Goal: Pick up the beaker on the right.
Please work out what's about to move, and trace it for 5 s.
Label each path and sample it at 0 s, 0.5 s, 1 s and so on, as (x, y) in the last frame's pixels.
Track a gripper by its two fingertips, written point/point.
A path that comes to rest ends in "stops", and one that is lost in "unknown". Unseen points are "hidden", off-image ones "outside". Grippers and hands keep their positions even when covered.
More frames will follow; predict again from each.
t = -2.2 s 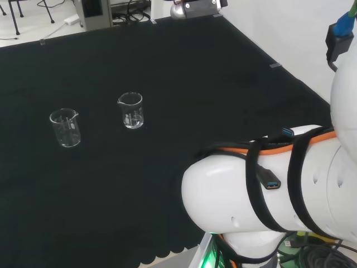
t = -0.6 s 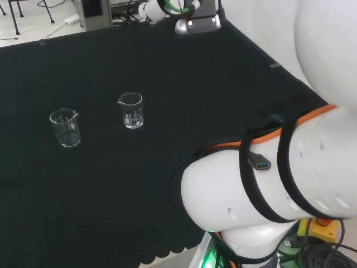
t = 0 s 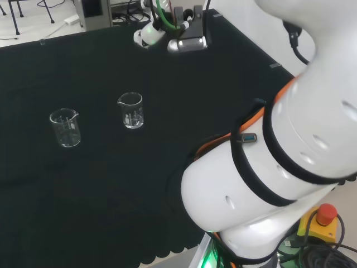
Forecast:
robot gripper: (137, 39)/(143, 8) (137, 54)/(140, 23) (137, 69)/(137, 37) (139, 79)/(137, 49) (141, 88)/(138, 59) (142, 95)/(138, 68) (143, 99)/(139, 73) (141, 105)/(135, 80) (138, 108)/(132, 84) (136, 109)/(132, 85) (134, 112)/(129, 88)

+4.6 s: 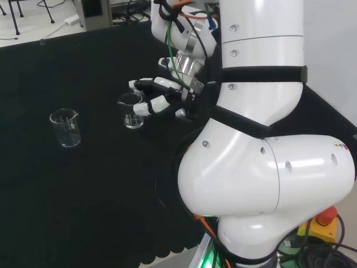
robot gripper: (136, 109)/(132, 85) (133, 113)/(128, 88) (131, 114)/(126, 89) (131, 114)/(126, 90) (131, 114)/(125, 90) (131, 113)/(125, 90) (130, 113)/(124, 90) (126, 115)/(122, 92) (123, 117)/(119, 94) (117, 117)/(116, 102) (113, 118)/(114, 104)

